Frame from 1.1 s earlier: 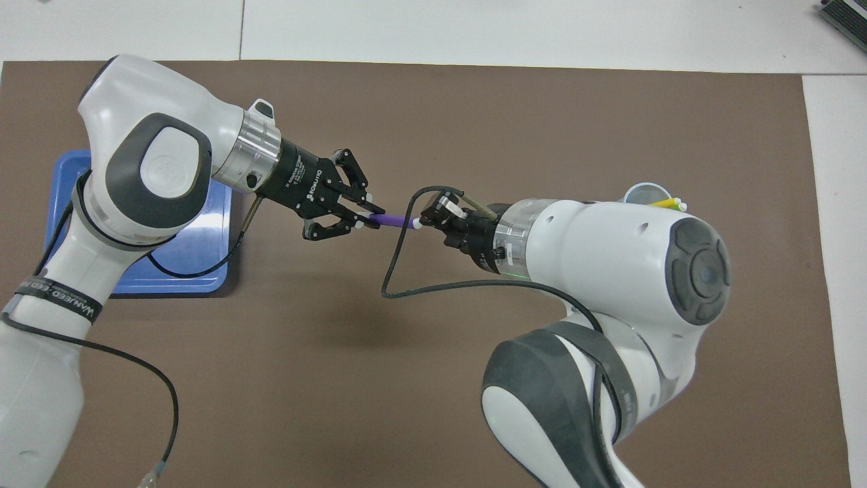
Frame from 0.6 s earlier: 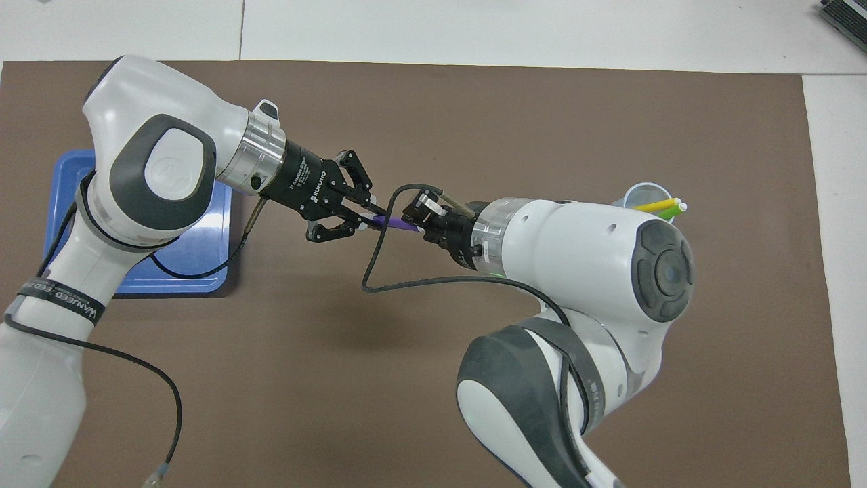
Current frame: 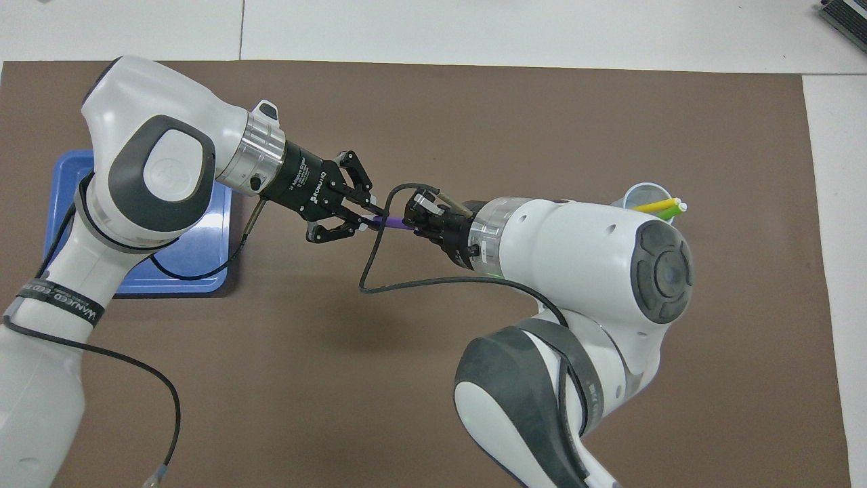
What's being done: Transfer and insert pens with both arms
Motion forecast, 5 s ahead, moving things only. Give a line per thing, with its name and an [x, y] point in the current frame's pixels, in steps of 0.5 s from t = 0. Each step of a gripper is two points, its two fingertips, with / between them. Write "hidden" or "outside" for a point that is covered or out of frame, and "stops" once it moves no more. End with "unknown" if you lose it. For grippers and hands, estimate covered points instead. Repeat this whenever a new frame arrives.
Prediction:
purple pen: [396, 224] [396, 225] [401, 232] [501, 241] [608, 243] [674, 217] [674, 207] [667, 202] [658, 212] [654, 218] [654, 220]
robot's left gripper: [383, 214]/[379, 225] [384, 213]/[378, 227] [383, 186]/[362, 243] [337, 198]/[303, 244] [261, 205]/[211, 228] [196, 176]/[132, 172] [168, 180]/[92, 172] [167, 185]/[93, 177] stops
robot's right gripper: [417, 227]/[409, 220] [419, 230]/[409, 223] [441, 240]/[431, 234] [553, 238]/[542, 236] [656, 229]/[644, 231] [705, 207]/[693, 210] [704, 193]/[692, 196] [692, 191]/[681, 194] [680, 203]/[669, 206] [694, 199]/[653, 211] [708, 199]/[653, 216]

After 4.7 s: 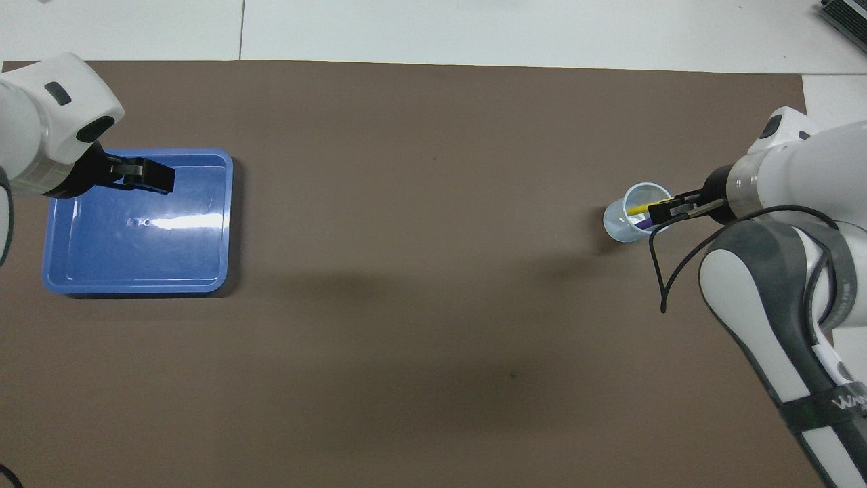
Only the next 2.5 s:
robot's right gripper: [704, 196]/[649, 213] [713, 203]/[657, 220] [730, 218]/[668, 226] [755, 227]/[685, 229] [791, 234]/[717, 233] [798, 235]/[724, 234]

